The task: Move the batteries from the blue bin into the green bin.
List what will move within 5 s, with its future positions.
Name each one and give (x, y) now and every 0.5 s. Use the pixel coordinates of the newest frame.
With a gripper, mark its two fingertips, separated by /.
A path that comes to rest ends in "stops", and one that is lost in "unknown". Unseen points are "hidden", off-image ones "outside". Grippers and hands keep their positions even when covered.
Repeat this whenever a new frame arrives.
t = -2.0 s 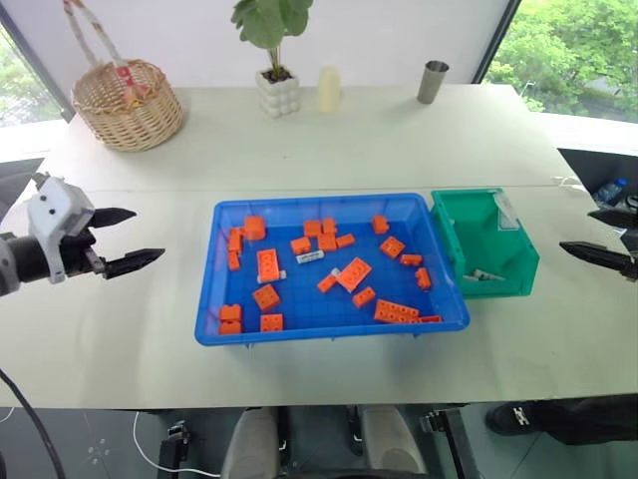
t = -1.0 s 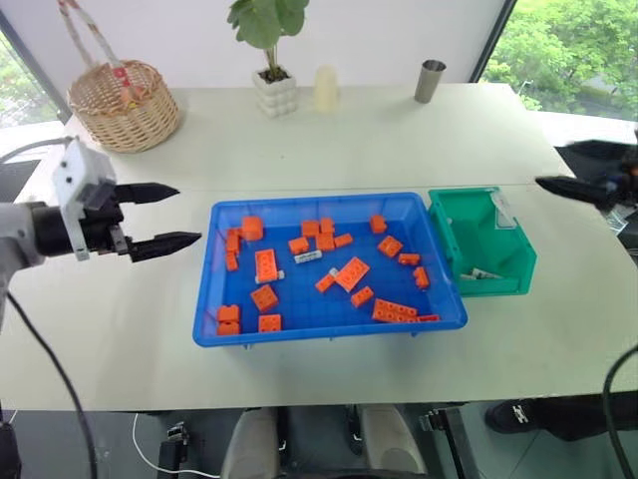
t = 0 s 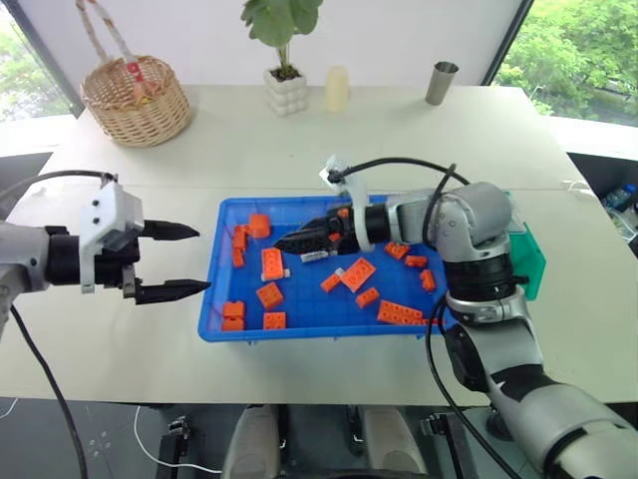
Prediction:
white battery: (272, 276) (272, 276) (268, 277) (268, 281) (269, 281) (269, 281) (270, 282) (270, 269) (348, 232) (471, 222) (480, 246)
long orange brick: (271, 263) (271, 263) (264, 266) (255, 268) (286, 281) (324, 300) (339, 307) stops
square orange brick: (269, 295) (269, 295) (262, 297) (302, 293) (304, 291) (304, 291) (304, 291) (308, 283) stops
left gripper: (200, 235)/(211, 284) (207, 217)/(222, 266) (210, 221)/(225, 270) (208, 220)/(224, 269) (213, 216)/(228, 266) (219, 211)/(233, 262) (222, 220)/(237, 269) (225, 217)/(242, 267) (235, 213)/(253, 264) (244, 215)/(260, 267) (248, 218)/(264, 269)
right gripper: (280, 237)/(273, 244) (270, 250)/(264, 257) (253, 253)/(247, 262) (261, 258)/(254, 266) (275, 254)/(270, 272) (289, 253)/(288, 283) (278, 262)/(280, 299) (275, 258)/(274, 281) (354, 229)/(349, 240) (469, 197)/(456, 210) (429, 198)/(406, 218)

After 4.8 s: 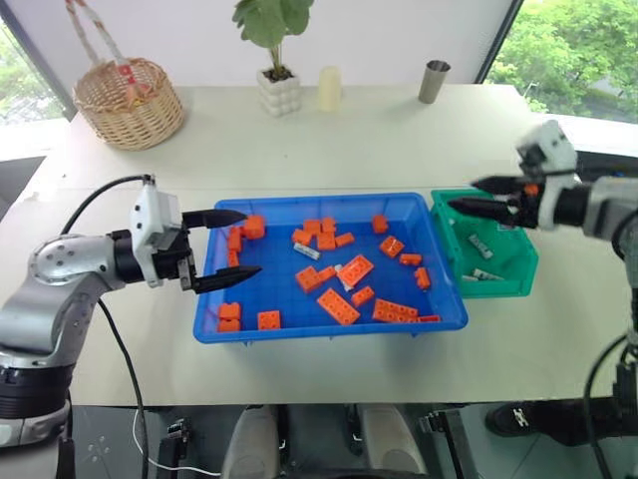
white battery: (480, 246) hidden (489, 249) hidden hidden hidden (489, 249) (489, 249) (497, 252) (492, 249) hidden
white battery: (308, 251) (310, 251) (311, 250) (311, 250) (311, 250) (311, 250) (311, 250) (311, 247) (367, 194) (445, 230) hidden
long orange brick: (357, 271) (359, 272) (361, 272) (363, 272) stops
square orange brick: (310, 279) (313, 279) (314, 279) (322, 273) (327, 268) (327, 268) (329, 268) (335, 263) stops
small orange brick: (327, 274) (330, 274) (331, 274) (339, 267) (342, 262) hidden hidden (355, 260) stops
square orange brick: (327, 242) (330, 241) hidden hidden (332, 241) hidden hidden hidden (365, 242) (361, 240) (359, 239)
small orange brick: (345, 241) hidden hidden hidden hidden hidden hidden hidden (384, 238) (380, 237) (378, 237)
left gripper: (247, 217)/(262, 268) (249, 220)/(266, 271) (250, 222)/(267, 271) (251, 220)/(267, 270) (255, 217)/(271, 268) (259, 215)/(274, 266) (261, 214)/(277, 265) (261, 213)/(278, 263) (262, 217)/(278, 267) (263, 225)/(278, 274) (263, 228)/(278, 277)
right gripper: (471, 184)/(447, 203) (367, 221)/(346, 241) (320, 240)/(301, 262) (318, 241)/(307, 254) (318, 233)/(311, 240) (317, 233)/(308, 246) (320, 239)/(305, 262) (313, 239)/(307, 253) (368, 191)/(361, 198) (466, 201)/(441, 210) (447, 222)/(422, 247)

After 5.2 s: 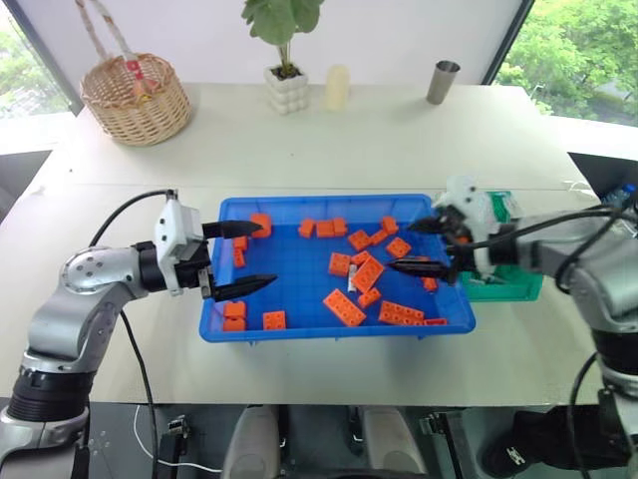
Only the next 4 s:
white battery: (351, 278) (351, 278) (351, 278) (351, 278) (351, 278) (351, 278) (362, 275) (420, 260) (478, 244)
long orange brick: (367, 273) (367, 273) (357, 259) (348, 245) (315, 249) (306, 263) (300, 271) stops
left gripper: (263, 228)/(278, 277) (259, 229)/(274, 278) (258, 224)/(275, 274) (257, 220)/(275, 270) (260, 218)/(277, 268) (262, 216)/(278, 267) (263, 215)/(278, 265) (259, 215)/(274, 264) (256, 215)/(270, 263)
right gripper: (406, 228)/(387, 263) (371, 250)/(352, 282) (365, 241)/(345, 272) (359, 233)/(338, 261) (342, 237)/(318, 268) (353, 253)/(327, 282) (374, 259)/(349, 282) (441, 239)/(417, 258) (508, 219)/(484, 234)

